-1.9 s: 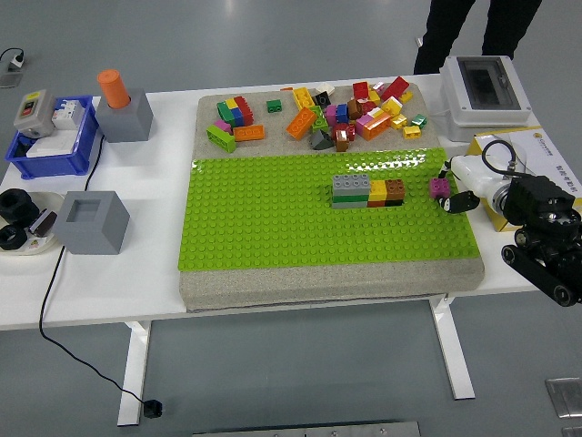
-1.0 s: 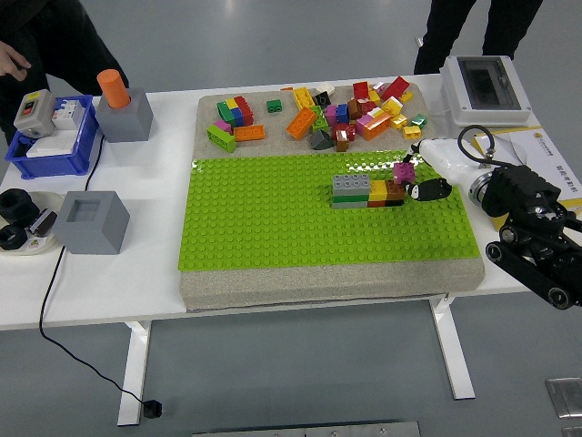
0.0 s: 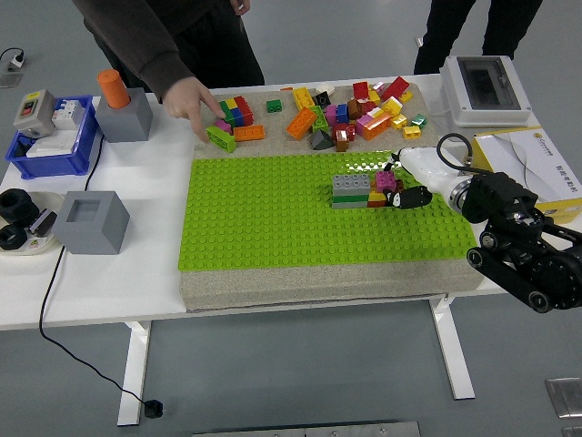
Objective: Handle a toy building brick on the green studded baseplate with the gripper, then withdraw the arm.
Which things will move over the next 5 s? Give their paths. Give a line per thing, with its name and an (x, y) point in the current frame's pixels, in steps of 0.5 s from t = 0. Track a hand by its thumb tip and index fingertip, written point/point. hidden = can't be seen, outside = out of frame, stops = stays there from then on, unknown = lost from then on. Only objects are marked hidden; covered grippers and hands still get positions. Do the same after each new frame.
pink square brick: (222, 128) (210, 113) hidden hidden (302, 48) (309, 47) (308, 63) stops
lime green long brick: (221, 138) (201, 96) (178, 1) hidden (195, 112) (213, 126) stops
human hand on the left: (224, 117)/(206, 141) (215, 95)/(196, 104) (193, 2)/(182, 5) outside (201, 104)/(188, 122) (214, 113)/(198, 132) (196, 108)/(185, 116) stops
human hand on the right: (236, 9)/(240, 15) (261, 17)/(262, 22) (200, 3)/(194, 5) outside (293, 45)/(310, 52) (302, 47)/(314, 49) (300, 61)/(313, 71) (302, 65)/(316, 71) (302, 64)/(317, 68) (303, 62)/(316, 73) (303, 64)/(316, 73)

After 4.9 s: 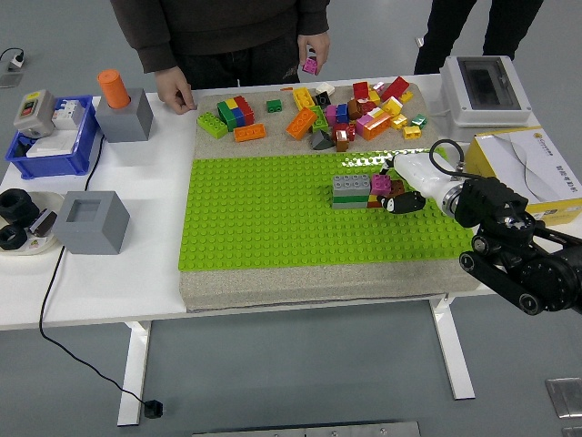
pink square brick: (310, 66) (308, 64) (309, 66) (356, 69) hidden hidden hidden hidden (447, 193) stops
white robot hand: (378, 197)/(381, 174) (379, 196)/(379, 172) (374, 198)/(377, 166) (370, 200)/(378, 167) (367, 204)/(379, 174) (366, 206)/(378, 177) (366, 206)/(378, 177) (367, 206)/(379, 176) (369, 199)/(383, 171) (385, 186)/(397, 158) (428, 193)/(430, 165)
human hand on the left: (193, 107)/(183, 113) (193, 107)/(182, 113) (191, 104)/(180, 110) (180, 94)/(170, 101) (172, 59)/(166, 62) (156, 41)/(150, 42) (109, 35)/(104, 39) (7, 4)/(1, 11) outside outside outside
human hand on the right: (303, 64)/(316, 74) (302, 64)/(315, 69) (303, 63)/(315, 72) (349, 65)/(364, 78) (421, 135)/(435, 147) (406, 126)/(415, 129) (313, 52)/(317, 49) (170, 54)/(161, 63) outside outside outside

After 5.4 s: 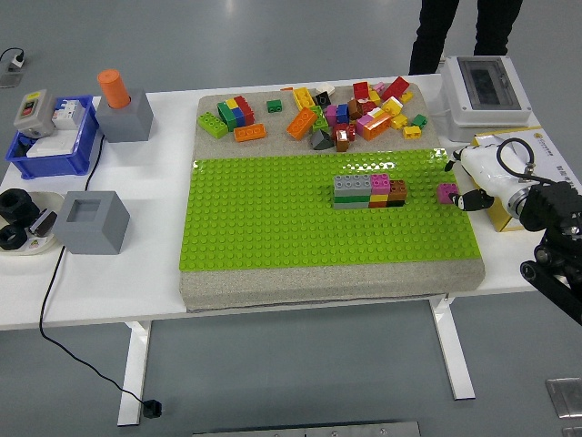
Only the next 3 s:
white robot hand: (449, 196)/(446, 170) (456, 196)/(449, 174) (456, 197)/(450, 173) (454, 200)/(448, 173) (451, 203)/(446, 174) (449, 205)/(445, 177) (447, 208)/(445, 181)

